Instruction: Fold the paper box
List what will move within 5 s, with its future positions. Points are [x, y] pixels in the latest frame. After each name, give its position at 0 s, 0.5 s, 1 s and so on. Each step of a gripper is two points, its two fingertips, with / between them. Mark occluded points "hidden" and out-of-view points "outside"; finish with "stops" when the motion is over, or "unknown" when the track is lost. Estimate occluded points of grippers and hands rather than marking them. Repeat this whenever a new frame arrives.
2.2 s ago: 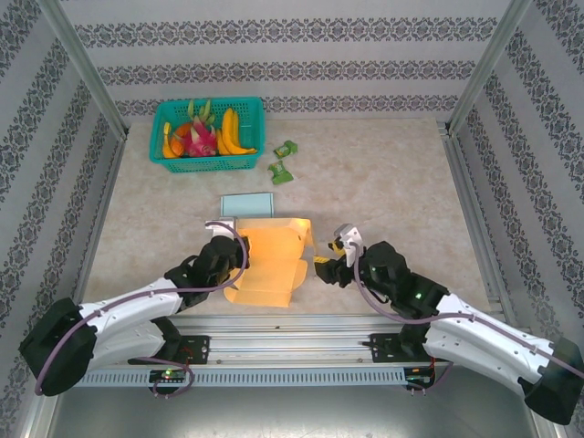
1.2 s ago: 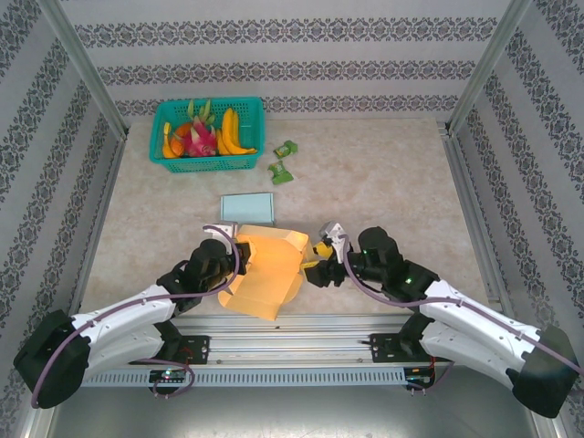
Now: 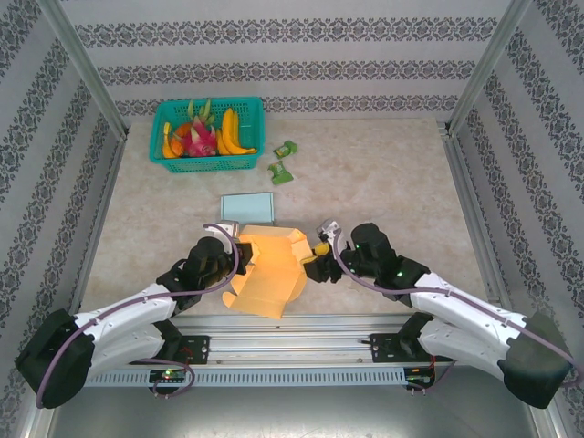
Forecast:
orange paper box: [267, 269] [263, 265] [271, 260] [281, 256] [288, 253] [289, 256] [287, 258] [284, 257] [296, 247] [304, 244] [311, 243]
robot's left gripper: [250, 244]/[251, 244] [246, 242]/[247, 242] [246, 244]/[247, 244] [253, 241]/[254, 241] [256, 242]/[257, 241] [252, 245]/[254, 245] [249, 246]/[250, 246] [252, 236]/[254, 236] [298, 204]/[299, 205] [305, 227]/[305, 228] [311, 233]/[311, 234]
robot's right gripper: [301, 263]/[311, 253] [294, 256]/[303, 248] [295, 246]/[304, 239] [308, 234]/[312, 232] [315, 227]/[316, 226] [309, 231]/[316, 228] [307, 235]/[320, 228] [329, 231]/[350, 222] [381, 230]/[406, 228] [393, 229]/[417, 230] [394, 230]/[417, 231]

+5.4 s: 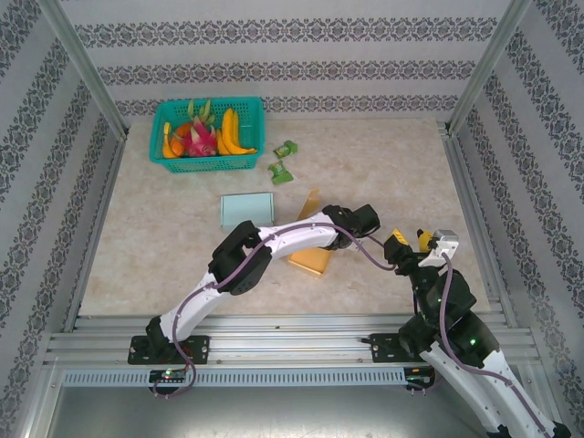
robot's left gripper: [324, 227]/[323, 231] [330, 219]/[326, 229] [340, 208]/[340, 222] [314, 224]/[323, 242] [309, 233]/[320, 250] [311, 215]/[322, 231] [309, 196]/[319, 211] [308, 188]/[319, 200] [304, 173]/[316, 184] [293, 180]/[302, 189] [300, 195]/[316, 196]
robot's right gripper: [394, 230]/[417, 231] [394, 230]/[417, 231] [388, 228]/[411, 227] [374, 223]/[395, 218] [364, 225]/[384, 218] [368, 218]/[391, 212] [379, 215]/[409, 213] [385, 213]/[421, 214] [394, 202]/[429, 211] [396, 205]/[428, 220] [398, 199]/[429, 216]

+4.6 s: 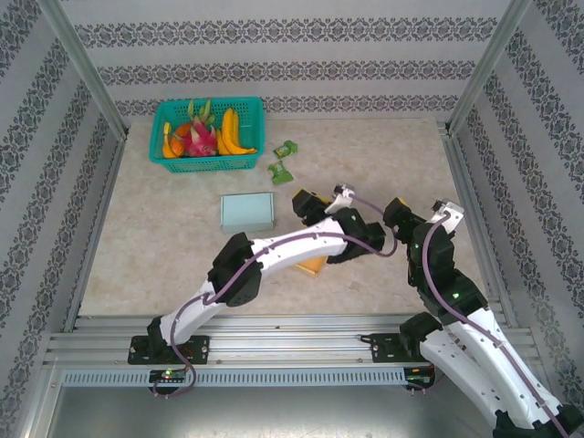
orange paper box: [314, 244] [314, 244] [314, 244] [314, 244] [314, 244] [314, 244] [311, 243] [302, 243] [295, 247] [299, 249] [298, 253]
robot's left gripper: [299, 190]/[310, 194] [299, 194]/[315, 194] [286, 185]/[305, 187] [252, 195]/[270, 200] [279, 199]/[302, 207] [299, 207]/[318, 215] [302, 215]/[312, 220] [309, 215]/[309, 215] [301, 220]/[301, 221] [304, 224]/[304, 224] [303, 226]/[303, 226]
robot's right gripper: [399, 201]/[431, 217] [400, 199]/[431, 215] [414, 196]/[451, 209] [406, 208]/[444, 218] [373, 226]/[406, 228] [365, 226]/[397, 227] [364, 226]/[395, 226] [359, 220]/[391, 220] [345, 214]/[371, 198] [334, 225]/[342, 210] [325, 233]/[329, 220]

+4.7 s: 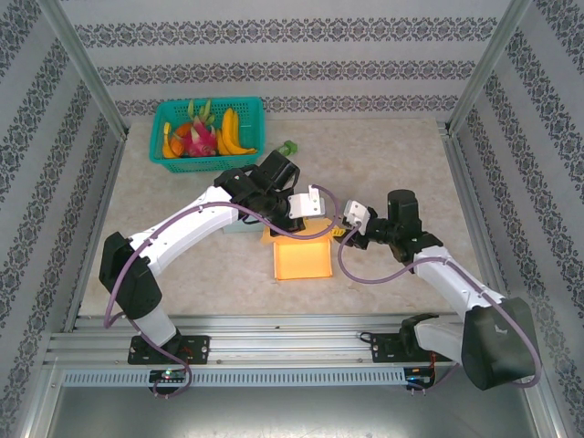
orange paper box: [301, 250] [296, 255] [291, 261] [299, 256] [303, 252] [303, 250] [304, 252] [306, 252] [307, 256] [306, 256] [295, 251]
robot's left gripper: [304, 225]/[304, 226] [302, 227]/[302, 227] [300, 228]/[300, 229] [303, 225]/[303, 225] [305, 225]/[305, 225] [304, 229]/[304, 229] [305, 228]/[305, 228] [305, 229]/[305, 229] [308, 231]/[308, 232] [301, 224]/[304, 232] [205, 204]/[238, 199]
robot's right gripper: [330, 230]/[335, 217] [323, 236]/[326, 224] [322, 241]/[324, 225] [324, 244]/[326, 225] [331, 241]/[334, 219] [342, 232]/[345, 209] [333, 239]/[334, 219] [329, 239]/[328, 223] [327, 239]/[326, 230] [325, 231]/[325, 231] [315, 234]/[315, 234]

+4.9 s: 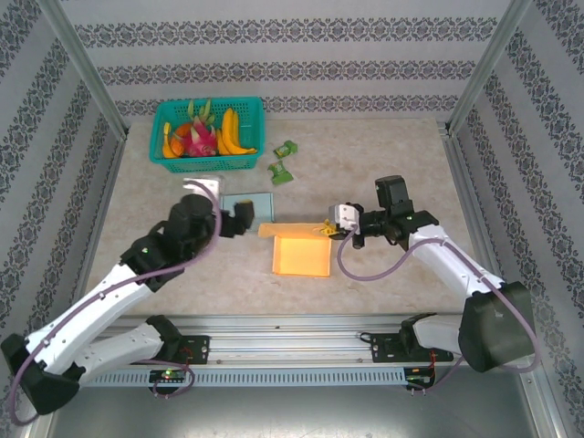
orange paper box: [299, 249] [276, 259] stops
robot's left gripper: [216, 200]/[249, 204] [215, 227]/[245, 210] [223, 239]/[249, 221] [232, 229]/[257, 211] [248, 231]/[270, 216] [239, 227]/[265, 212] [244, 235]/[270, 221] [254, 242]/[278, 229] [245, 256]/[269, 245] [240, 255]/[264, 244] [238, 259]/[262, 248]
robot's right gripper: [322, 230]/[322, 230] [297, 241]/[297, 241] [296, 239]/[296, 239] [299, 240]/[299, 240] [299, 240]/[299, 240] [300, 241]/[300, 241] [300, 241]/[300, 241] [301, 241]/[301, 241] [303, 255]/[303, 240] [313, 236]/[322, 221] [294, 243]/[313, 238]

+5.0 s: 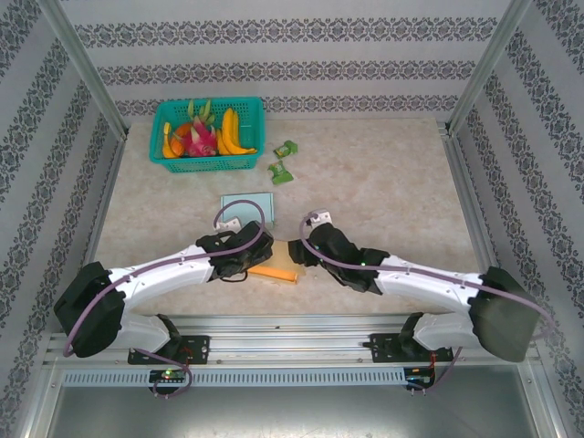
orange paper box: [274, 259] [269, 263] [261, 266] [260, 268] [259, 269] [258, 269] [258, 269] [260, 267] [264, 262] [268, 260] [270, 258]
robot's left gripper: [238, 259]/[262, 248] [231, 265]/[255, 254] [216, 266]/[247, 255] [219, 274]/[246, 262] [216, 269]/[238, 259] [220, 276]/[239, 268] [223, 278]/[240, 272] [224, 276]/[240, 271] [228, 272]/[244, 267] [231, 269]/[246, 264] [232, 268]/[247, 263]
robot's right gripper: [294, 243]/[313, 238] [289, 254]/[309, 250] [286, 255]/[306, 251] [282, 257]/[302, 251] [280, 259]/[300, 252] [281, 259]/[300, 252] [281, 259]/[300, 252] [282, 259]/[301, 251] [283, 257]/[302, 249] [289, 262]/[306, 256] [279, 290]/[296, 284]

